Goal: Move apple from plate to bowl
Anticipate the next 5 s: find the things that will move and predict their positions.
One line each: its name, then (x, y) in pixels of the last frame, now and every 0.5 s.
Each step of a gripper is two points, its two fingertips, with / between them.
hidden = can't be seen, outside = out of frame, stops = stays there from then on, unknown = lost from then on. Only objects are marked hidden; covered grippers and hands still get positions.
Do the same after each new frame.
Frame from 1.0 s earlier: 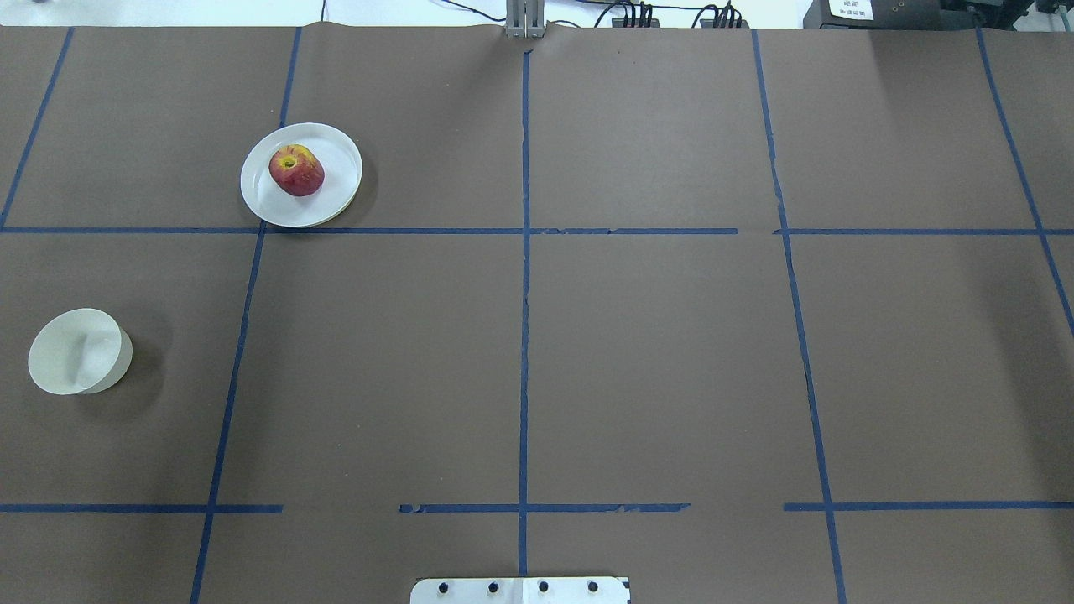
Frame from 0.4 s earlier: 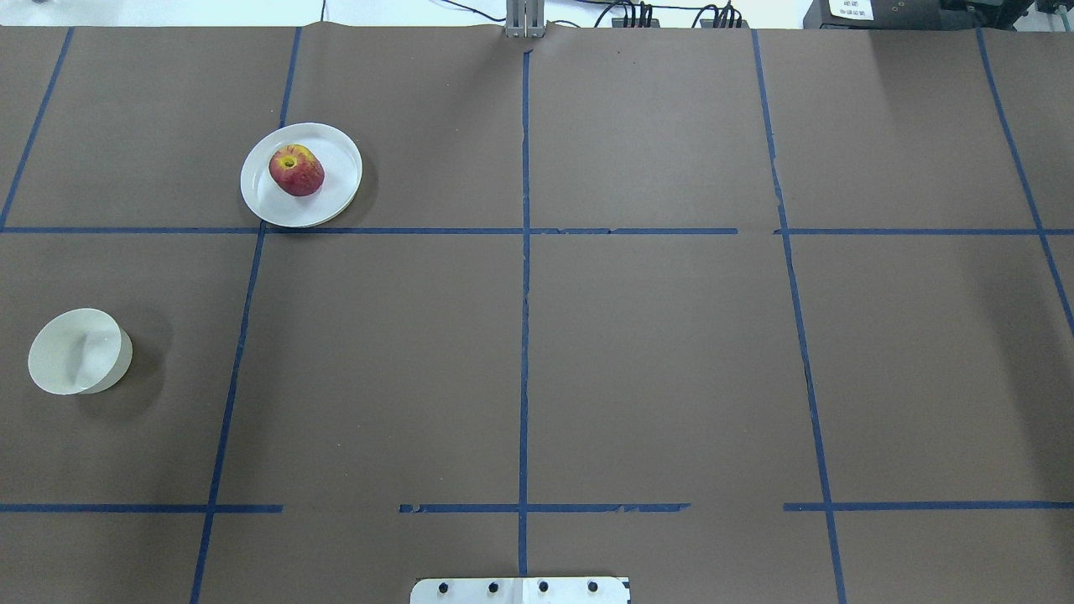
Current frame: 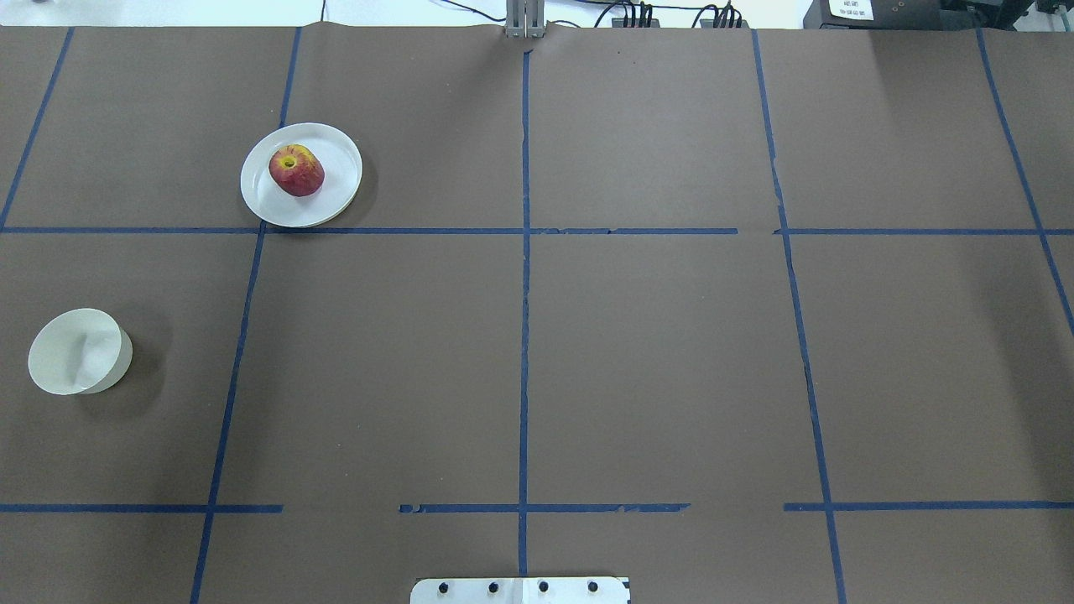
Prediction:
red and yellow apple: (297, 169) (297, 169) (297, 169) (297, 169) (297, 169) (297, 169) (297, 169) (263, 165) (225, 160) (145, 216) (63, 275)
black robot gripper: outside outside (121, 138)/(49, 133) (265, 138)/(200, 140) (306, 148)/(245, 154) (326, 166)/(265, 173) (323, 169)/(270, 176) (291, 164)/(234, 167) (255, 158)/(194, 157) (177, 214)/(119, 213) (96, 274)/(43, 273)

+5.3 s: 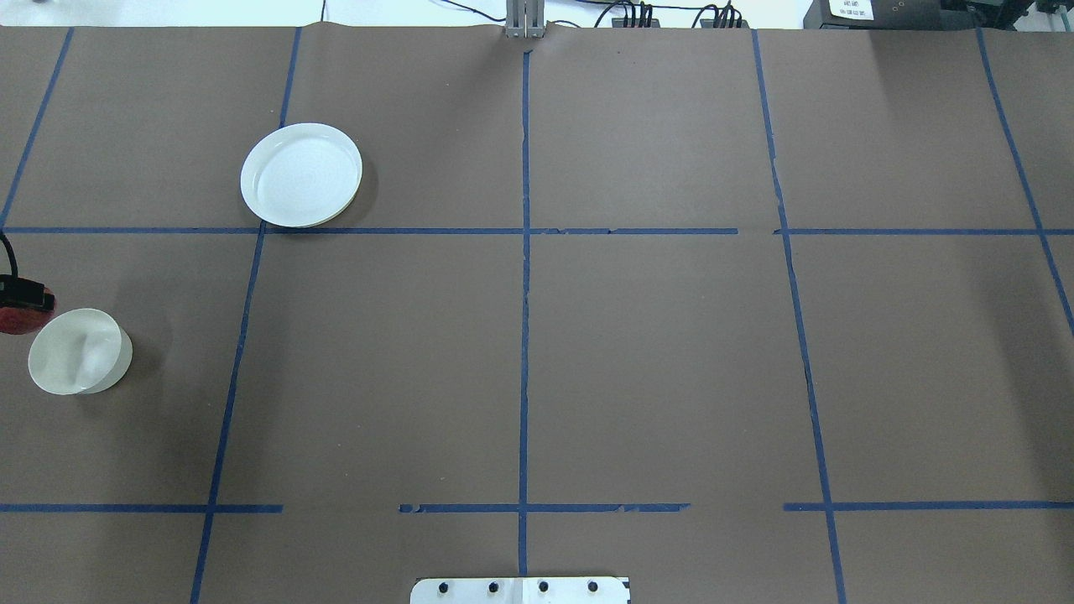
red and yellow apple: (17, 309) (41, 325) (65, 340) (80, 355) stops
black robot gripper: (50, 307)/(0, 307) (75, 322)/(17, 324) (99, 337)/(33, 340) (110, 345)/(42, 352) (114, 338)/(41, 344) (34, 318)/(10, 322) outside outside outside outside outside

